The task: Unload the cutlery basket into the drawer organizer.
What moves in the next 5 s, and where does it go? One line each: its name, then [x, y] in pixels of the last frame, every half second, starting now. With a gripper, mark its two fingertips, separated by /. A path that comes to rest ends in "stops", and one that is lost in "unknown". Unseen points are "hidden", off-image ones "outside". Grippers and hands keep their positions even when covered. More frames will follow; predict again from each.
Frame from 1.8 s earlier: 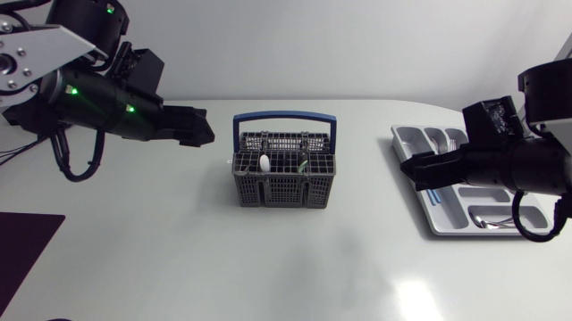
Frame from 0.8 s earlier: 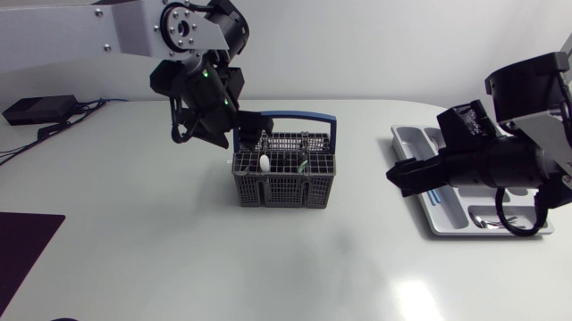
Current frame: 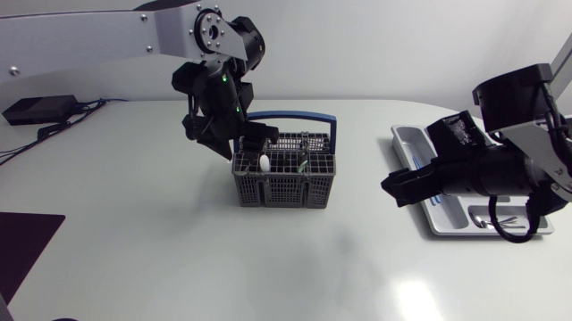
metal spoon: [248, 169] [248, 169] [248, 169] [247, 169] [246, 170] [246, 170] [245, 171] [242, 171] [240, 172] [237, 174] [233, 176]
robot's left gripper: [229, 162]/[253, 167] [233, 173]/[255, 178] [238, 174]/[248, 177] [241, 170]/[246, 171] [241, 172]/[246, 173] [241, 178]/[246, 180] [240, 180]/[245, 182] [239, 180]/[240, 181] [235, 182]/[235, 182] [233, 184]/[233, 184] [227, 185]/[228, 185]
robot's right gripper: [380, 188]/[417, 176] [379, 190]/[417, 178] [379, 191]/[417, 179] [379, 196]/[416, 184] [379, 199]/[416, 186] [379, 202]/[416, 189] [379, 202]/[416, 188] [379, 202]/[415, 189] [379, 205]/[415, 191] stops

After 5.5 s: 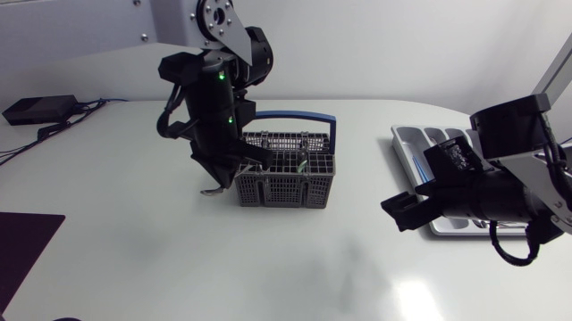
metal spoon: [228, 180] [262, 202] [296, 223] [307, 240] [311, 246] [313, 248] [329, 244] [348, 239] [389, 227] [436, 213] [477, 203]
robot's left gripper: [224, 192]/[224, 192] [252, 193]/[253, 193] [297, 235]/[298, 236] [307, 254]/[307, 255] [311, 260]/[312, 260] [314, 262]/[315, 262] [309, 247]/[330, 267] [291, 172]/[330, 182] [261, 135]/[299, 138] [247, 134]/[285, 140] [240, 141]/[277, 148]
robot's right gripper: [380, 208]/[416, 193] [379, 202]/[416, 175] [376, 248]/[401, 193] [356, 260]/[367, 206] [340, 247]/[344, 219] [336, 240]/[336, 232] [338, 241]/[338, 241] [354, 240]/[354, 240] [402, 227]/[402, 227] [442, 216]/[442, 216] [481, 214]/[481, 214]

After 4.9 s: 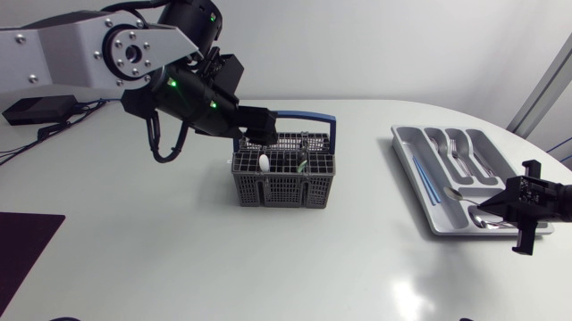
metal spoon: [473, 202] [494, 208] [497, 216] stops
robot's left gripper: [241, 141]/[278, 148] [237, 144]/[273, 153] [237, 142]/[273, 151] [238, 146]/[273, 155] [236, 154]/[270, 167] [241, 154]/[270, 168] [241, 158]/[265, 169] [251, 158]/[267, 164] [252, 163]/[268, 167] [255, 166]/[270, 170] [259, 168]/[266, 170]
robot's right gripper: [475, 211]/[475, 211] [502, 217]/[502, 217] [510, 223]/[509, 215] [504, 215]/[507, 185] [451, 201]/[460, 170] [397, 195]/[410, 163] [362, 187]/[382, 159] [356, 191]/[376, 164] [349, 194]/[370, 167] [345, 198]/[366, 170] [344, 204]/[365, 175]

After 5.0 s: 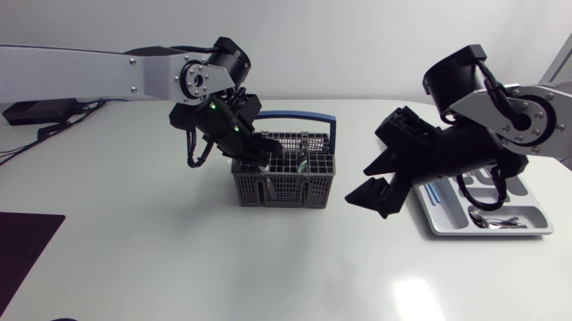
white plastic spoon: [267, 176] [266, 171] [263, 159] [266, 148] [276, 147] [303, 169] [336, 211] [342, 221] [349, 224] [356, 226] [401, 220]
robot's left gripper: [259, 168]/[266, 170] [263, 169]/[266, 170] [264, 156]/[266, 156] [259, 144]/[262, 144] [257, 123]/[259, 123] [301, 176]/[303, 178] [333, 224]/[335, 227] [339, 234]/[341, 238] [340, 237]/[342, 243] [316, 182]/[339, 215] [283, 151]/[316, 173]
robot's right gripper: [344, 204]/[365, 175] [344, 208]/[365, 180] [345, 211]/[366, 181] [345, 213]/[366, 181] [354, 215]/[375, 176] [359, 233]/[374, 185] [344, 265]/[349, 207] [339, 248]/[341, 225] [339, 242]/[339, 239] [349, 236]/[349, 236] [398, 223]/[398, 223]

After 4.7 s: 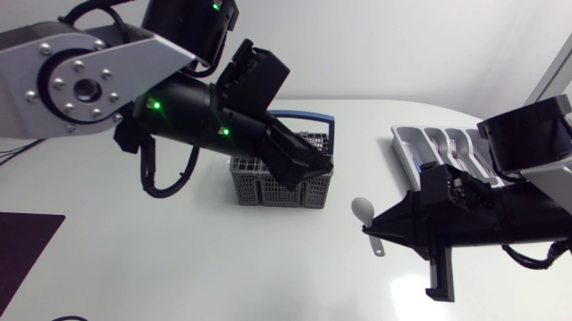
white plastic spoon: [368, 224] [424, 218] [477, 211] [497, 210] [512, 210] [509, 219] stops
robot's left gripper: [302, 152]/[332, 179] [281, 149]/[315, 168] [267, 151]/[302, 165] [262, 151]/[298, 159] [256, 159]/[292, 162] [250, 163]/[287, 163] [249, 156]/[288, 153] [253, 156]/[290, 153] [259, 156]/[295, 154] [261, 157]/[295, 156] [262, 159]/[296, 159]
robot's right gripper: [363, 232]/[363, 232] [417, 225]/[417, 225] [469, 218]/[469, 218] [504, 210]/[504, 210] [515, 221]/[515, 212] [525, 223]/[526, 187] [494, 202]/[506, 163] [446, 192]/[463, 155] [401, 200]/[419, 165] [378, 213]/[395, 177] [373, 217]/[390, 180]

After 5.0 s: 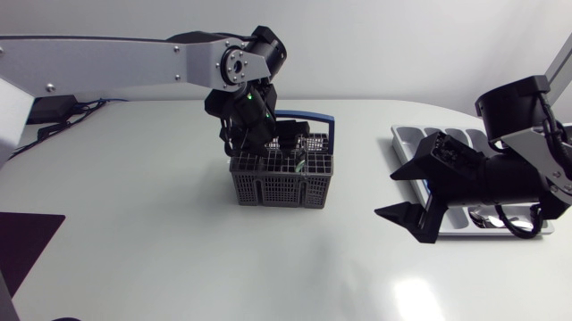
slim metal utensil: [276, 170] [276, 170] [276, 170] [276, 170] [277, 170] [278, 170] [281, 164] [282, 157] [288, 150] [295, 142] [303, 140]
robot's left gripper: [262, 159]/[296, 159] [266, 160]/[300, 161] [266, 164]/[300, 166] [266, 159]/[301, 161] [265, 161]/[299, 163] [267, 160]/[301, 163] [267, 155]/[303, 156] [266, 144]/[304, 144] [268, 135]/[308, 136] [269, 122]/[312, 121] [285, 125]/[332, 129]
robot's right gripper: [374, 216]/[391, 180] [373, 218]/[391, 182] [372, 224]/[389, 187] [372, 224]/[390, 188] [373, 224]/[390, 188] [373, 224]/[391, 188] [373, 227]/[391, 189] [376, 227]/[394, 187] [381, 229]/[399, 187] [382, 231]/[401, 189] [375, 232]/[392, 188]

